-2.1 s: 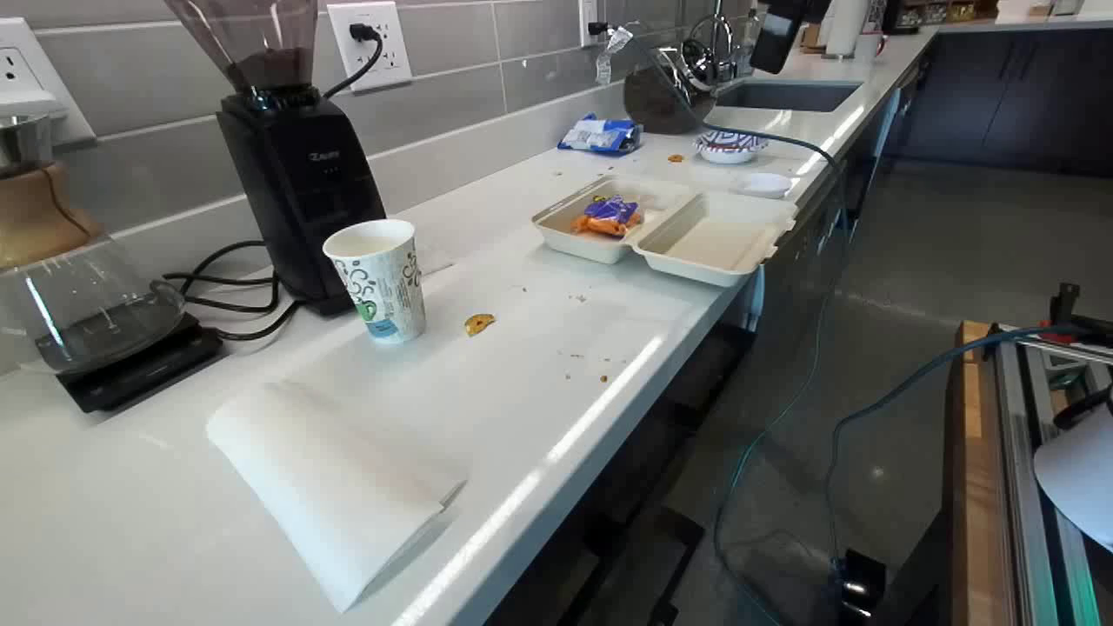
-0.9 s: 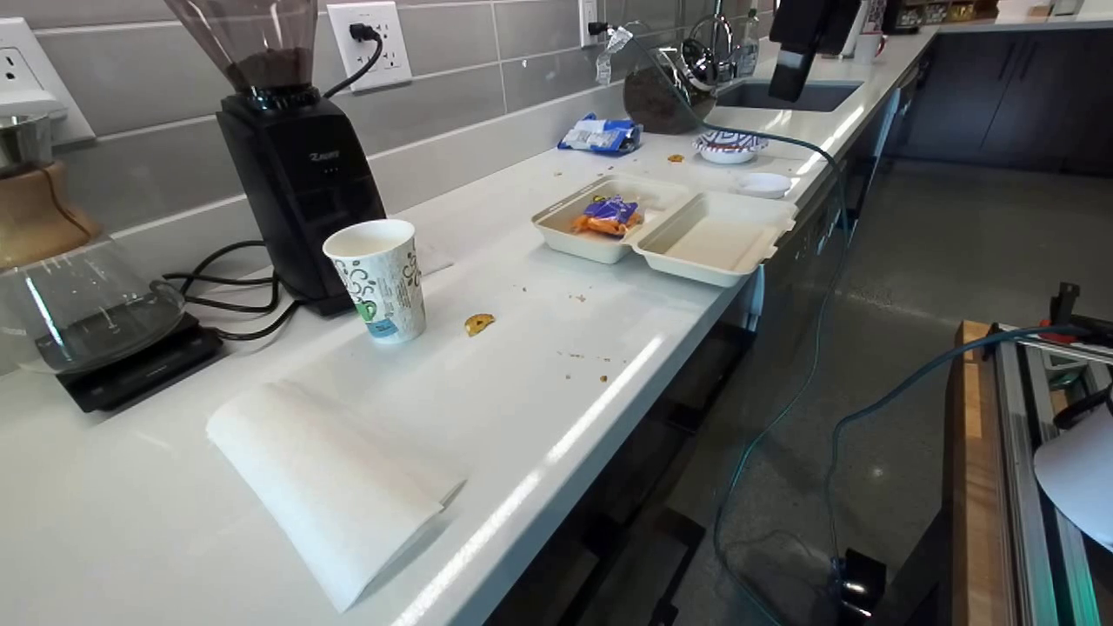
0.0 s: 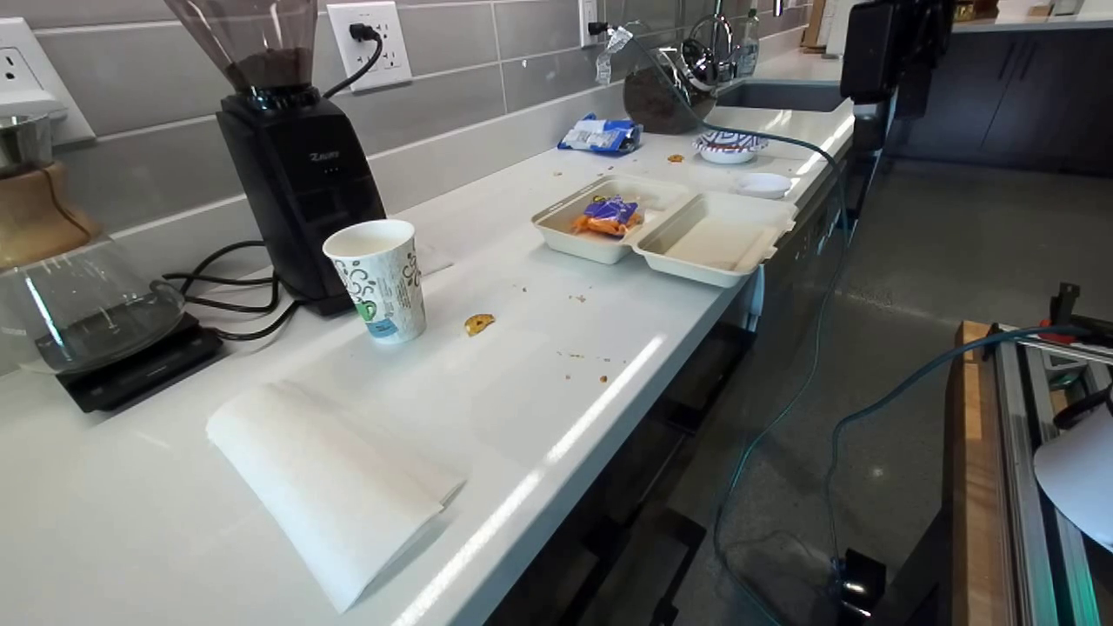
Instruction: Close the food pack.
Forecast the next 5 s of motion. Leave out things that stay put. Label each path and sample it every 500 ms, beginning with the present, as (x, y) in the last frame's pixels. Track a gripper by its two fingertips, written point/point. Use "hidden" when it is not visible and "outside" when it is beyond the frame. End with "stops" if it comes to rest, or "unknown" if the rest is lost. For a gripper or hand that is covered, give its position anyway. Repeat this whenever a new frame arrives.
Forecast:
gripper: (903, 119)/(865, 149) (846, 132)/(808, 155) (824, 141)/(785, 160) (817, 155)/(778, 177) (814, 192)/(778, 219) (821, 210)/(789, 238) (866, 212)/(835, 236) (881, 221)/(850, 236) (881, 229)/(850, 245) (862, 266)/(835, 278) (810, 280)/(798, 283)

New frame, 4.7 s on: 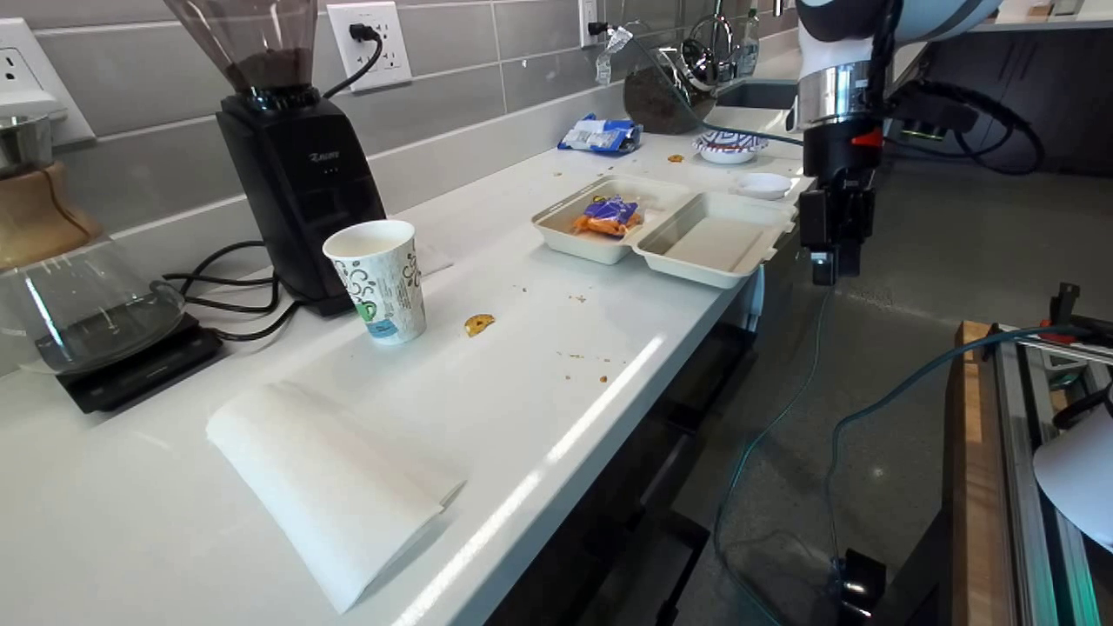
beige clamshell food pack: (666, 230) (664, 231) (656, 229) (644, 223) (632, 217) (622, 214) (608, 208) (595, 203) (585, 196) (577, 189) (570, 183)
orange and blue snack wrapper: (607, 217) (607, 217) (599, 216) (589, 215) (580, 214) (575, 214) (567, 213) (560, 211) (553, 209) hidden hidden
gripper: (848, 274)/(826, 283) (794, 279)/(788, 280) (771, 271)/(771, 272) (759, 256)/(759, 256) (745, 234)/(745, 234) (734, 214)/(734, 214) (719, 195)/(718, 195) (698, 181)/(698, 181) (679, 173)/(679, 173) (656, 156)/(656, 156) (629, 141)/(629, 141)

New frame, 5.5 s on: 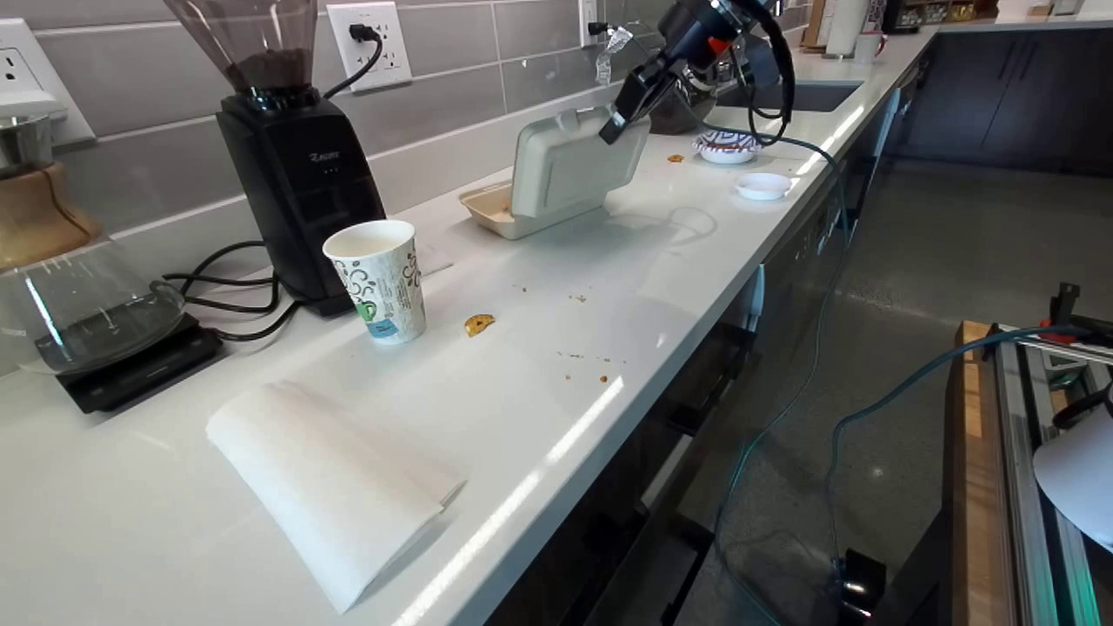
beige clamshell food pack: (563, 176) (552, 174) (543, 172) (537, 174) (533, 182) stops
gripper: (606, 141)/(606, 141) (582, 124)/(582, 124) (555, 118)/(555, 118) (541, 148)/(541, 148) (521, 156)/(521, 156) (516, 175)/(515, 175) (510, 177)/(510, 177) (514, 176)/(513, 176) (519, 167)/(514, 178) (532, 140)/(517, 170) (541, 116)/(516, 144)

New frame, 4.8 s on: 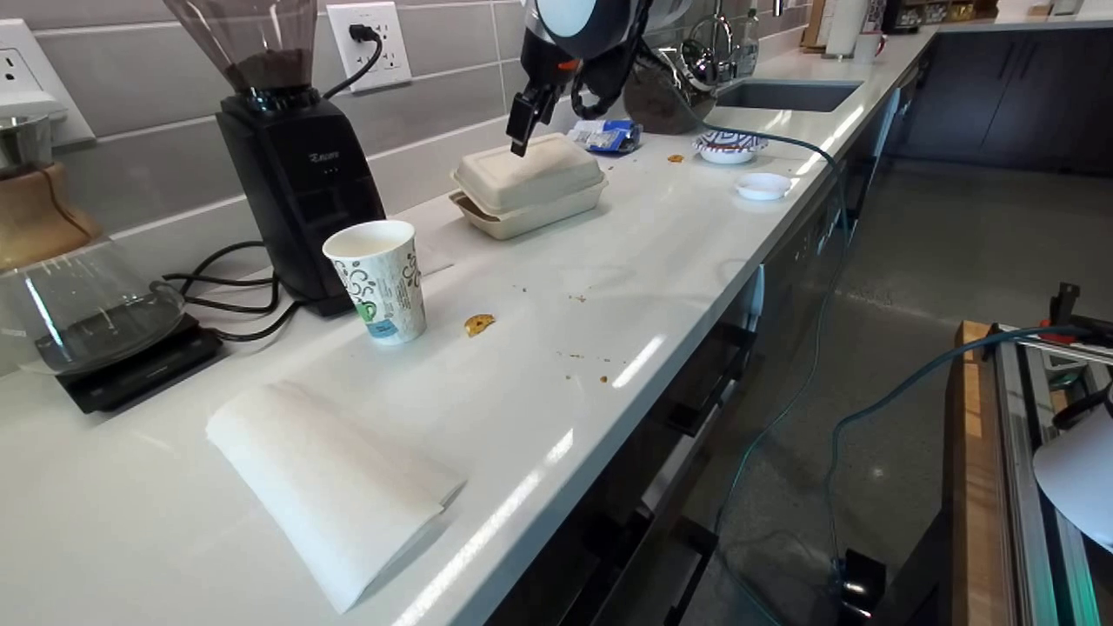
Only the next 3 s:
gripper: (541, 122)/(519, 153) (544, 114)/(515, 139) (554, 106)/(517, 125) (570, 99)/(528, 114) (615, 71)/(572, 84) (675, 33)/(632, 41) (724, 12)/(681, 17)

